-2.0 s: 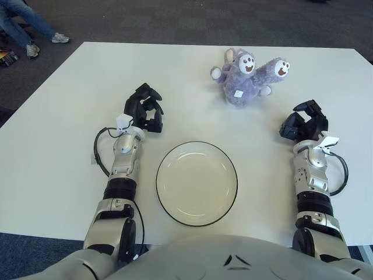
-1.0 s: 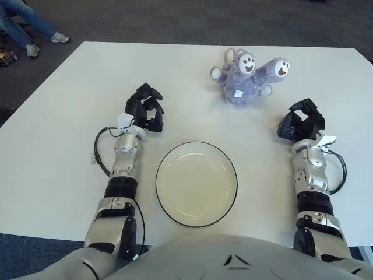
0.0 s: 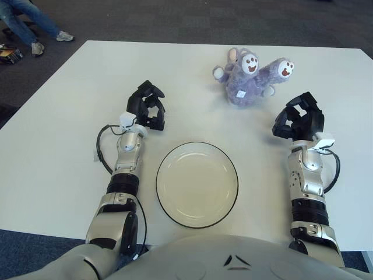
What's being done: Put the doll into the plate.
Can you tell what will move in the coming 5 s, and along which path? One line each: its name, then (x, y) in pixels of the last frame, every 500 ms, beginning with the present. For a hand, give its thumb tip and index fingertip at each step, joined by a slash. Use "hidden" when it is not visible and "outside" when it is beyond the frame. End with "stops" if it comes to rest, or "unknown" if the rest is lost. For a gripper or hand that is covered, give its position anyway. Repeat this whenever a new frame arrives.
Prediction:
right robot hand: (285, 109)/(286, 105) (287, 107)/(288, 103) (287, 105)/(288, 100) (288, 102)/(288, 96) (284, 99)/(285, 93) (276, 97)/(285, 87) (269, 94)/(292, 77) (264, 89)/(295, 66) (261, 81)/(293, 56) (259, 76)/(287, 50) (260, 71)/(279, 48)

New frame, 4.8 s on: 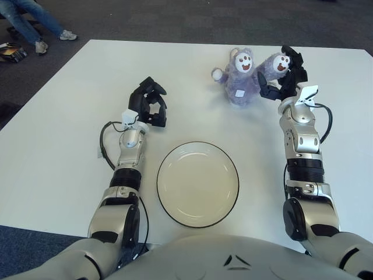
purple plush rabbit doll: (247, 77) (244, 79) (246, 83) (249, 87) (254, 91) (261, 98) (266, 103) (268, 108) (268, 111) (269, 113) (271, 116)
right robot hand: (259, 72)/(283, 46) (261, 70)/(273, 52) (265, 72)/(269, 60) (271, 76)/(270, 68) (277, 82)/(277, 75) (288, 94)/(287, 86) (295, 105)/(294, 97) (297, 117)/(295, 108) (298, 120)/(296, 110) (299, 124)/(297, 113) (303, 126)/(301, 115)

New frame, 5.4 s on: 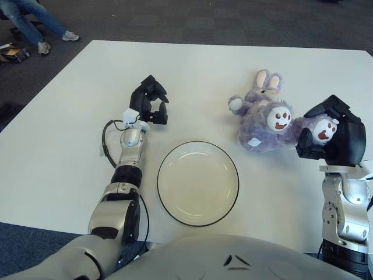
purple plush rabbit doll: (273, 119) (276, 121) (288, 130) (283, 131) (281, 131) (286, 133) (290, 135) (294, 136) stops
right robot hand: (306, 128)/(304, 116) (311, 132)/(309, 119) (335, 141)/(329, 123) (338, 151)/(329, 120) (340, 157)/(330, 108) (347, 152)/(339, 105) (354, 147)/(349, 102) (359, 140)/(356, 97) (351, 123)/(356, 87) (343, 105)/(357, 76) (328, 99)/(344, 68)

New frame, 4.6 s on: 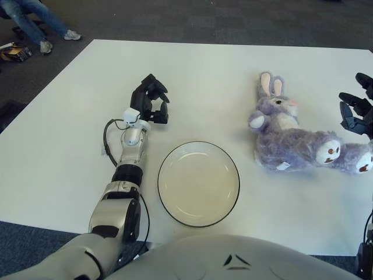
purple plush rabbit doll: (295, 136) (293, 135) (291, 134) (289, 132) (285, 131) (286, 132) (288, 132) (288, 132) stops
right robot hand: (342, 102)/(357, 74) (325, 99)/(341, 67) (308, 95)/(324, 60) (292, 92)/(308, 52) (286, 95)/(293, 48) (285, 100)/(287, 45) (286, 103)/(285, 40) (294, 108)/(285, 45) (300, 110)/(286, 49) (302, 112)/(283, 54) (305, 115)/(278, 61)

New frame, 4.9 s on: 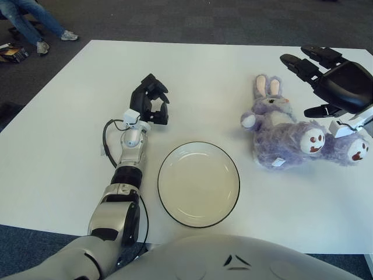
purple plush rabbit doll: (290, 133) (292, 134) (292, 135) (288, 134) (283, 133) (281, 133) (279, 132) (281, 135) (287, 138) (293, 143) (297, 148)
left robot hand: (164, 102)/(168, 92) (164, 102)/(167, 93) (164, 102)/(167, 94) (164, 103)/(168, 94) (166, 105)/(170, 94) (167, 105)/(171, 95) (169, 106)/(173, 97) (170, 107)/(174, 98) stops
right robot hand: (304, 113)/(280, 57) (306, 123)/(268, 77) (304, 131)/(258, 93) (297, 135)/(249, 102) (289, 135)/(243, 110) (283, 135)/(243, 116) (276, 134)/(243, 122) (275, 134)/(247, 127) (278, 134)/(254, 131) (283, 137)/(259, 134) (287, 138)/(264, 131)

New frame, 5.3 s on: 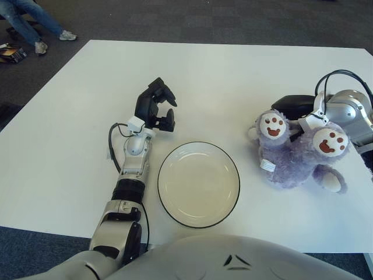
purple plush rabbit doll: (297, 149) (313, 165) (318, 167) stops
right robot hand: (290, 138)/(268, 125) (299, 132)/(291, 124) (295, 120)/(290, 110) (296, 109)/(293, 99) (302, 102)/(302, 91) (334, 109)/(333, 97) (345, 121)/(344, 108) (343, 130)/(338, 106) (338, 140)/(330, 94) (337, 150)/(326, 92) (337, 154)/(325, 94)

